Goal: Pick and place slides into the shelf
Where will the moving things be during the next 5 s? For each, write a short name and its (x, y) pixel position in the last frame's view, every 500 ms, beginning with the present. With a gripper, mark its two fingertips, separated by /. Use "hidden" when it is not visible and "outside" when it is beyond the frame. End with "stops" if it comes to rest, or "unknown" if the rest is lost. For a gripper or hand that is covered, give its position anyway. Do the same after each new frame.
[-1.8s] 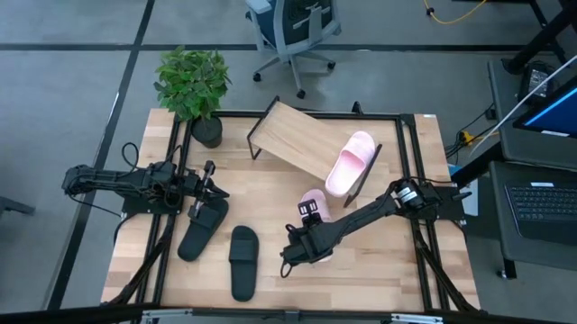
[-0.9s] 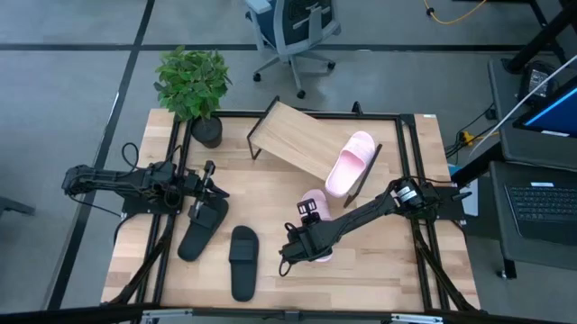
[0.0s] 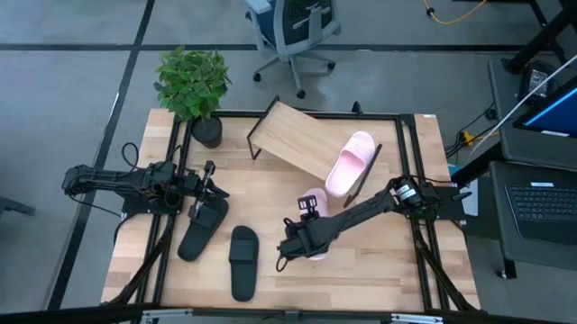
pink slide sandal: (316, 224) (300, 221) (289, 209) (292, 181) (295, 163) (301, 148) (304, 146) stops
robot's right gripper: (308, 217)/(308, 217) (297, 214)/(297, 214) (293, 201)/(293, 201) (294, 175)/(294, 175) (296, 155)/(296, 155) (301, 139)/(301, 139) (304, 133)/(304, 133) (306, 131)/(306, 131) (305, 132)/(305, 132) (299, 133)/(299, 132) (299, 136)/(300, 129)

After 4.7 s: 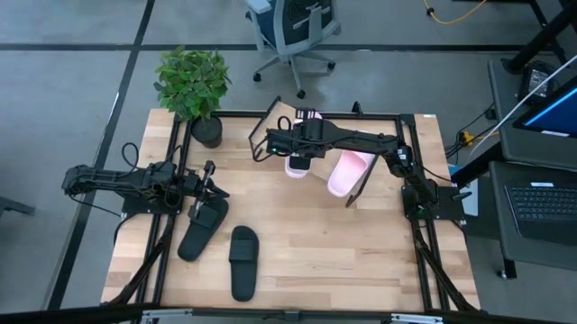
robot's left gripper: (230, 196)/(230, 196) (230, 196)/(230, 196) (230, 194)/(230, 194) (230, 192)/(230, 192) (230, 190)/(230, 190) (229, 189)/(229, 189) (229, 189)/(229, 189) (236, 175)/(236, 175) (266, 156)/(266, 156) (295, 147)/(295, 147) (302, 137)/(302, 137)
robot's right gripper: (299, 134)/(300, 131) (299, 136)/(300, 130) (303, 134)/(303, 133) (314, 179)/(314, 178) (315, 207)/(315, 207) (294, 237)/(294, 237) (307, 230)/(307, 230) (322, 238)/(322, 238) (331, 238)/(331, 238) (338, 245)/(338, 245) (345, 261)/(345, 261)

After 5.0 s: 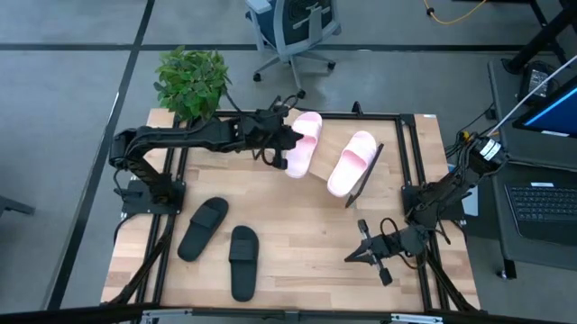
pink slide sandal: (303, 144) (303, 144) (303, 144) (303, 144) (304, 144) (304, 143) (306, 142) (311, 143) (317, 144) (319, 145) (322, 147)
robot's left gripper: (302, 137)/(302, 137) (299, 141)/(299, 141) (298, 135)/(297, 141) (301, 132)/(299, 138) (302, 129)/(301, 135) (302, 130)/(302, 131) (307, 128)/(307, 128) (316, 130)/(316, 130) (318, 130)/(318, 130) stops

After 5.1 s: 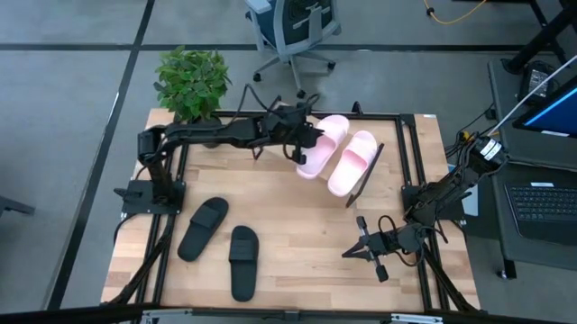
robot's left gripper: (323, 131)/(323, 131) (329, 132)/(329, 132) (330, 137)/(330, 137) (332, 139)/(332, 140) (332, 139)/(331, 140) (331, 141)/(331, 142) (332, 141)/(331, 143) (334, 140)/(332, 148) (330, 127)/(329, 135) (301, 134)/(301, 143) (271, 163)/(271, 171)

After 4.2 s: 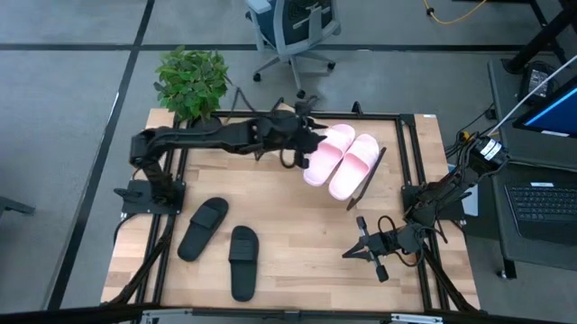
robot's left gripper: (325, 127)/(325, 135) (290, 149)/(288, 158) (263, 174)/(262, 183) (250, 196)/(249, 204) (239, 226)/(236, 234) (229, 246)/(224, 253) (225, 253)/(219, 261) (225, 254)/(219, 261) (221, 261)/(215, 269) (225, 268)/(220, 276) (238, 269)/(237, 278)
robot's right gripper: (342, 257)/(342, 257) (342, 257)/(342, 257) (342, 257)/(342, 257) (326, 264)/(326, 264) (315, 274)/(315, 274) (308, 281)/(308, 280) stops

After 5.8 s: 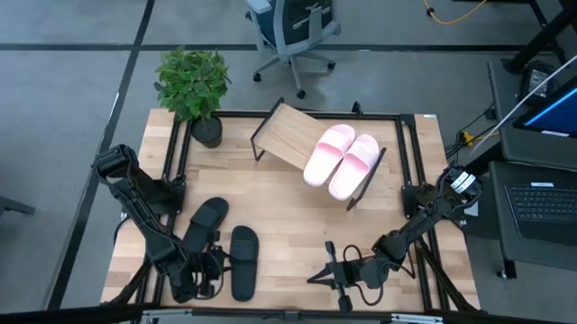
black slide sandal: (243, 263) (243, 263) (243, 263) (243, 263) (243, 256) (243, 248) stops
robot's left gripper: (235, 259)/(234, 267) (232, 251)/(231, 259) (232, 257)/(230, 265) (236, 251)/(235, 258) (242, 236)/(241, 243) (243, 232)/(243, 239) (242, 231)/(241, 238) (241, 229)/(240, 236) (245, 223)/(245, 230) (248, 228)/(247, 235) (248, 231)/(247, 232)

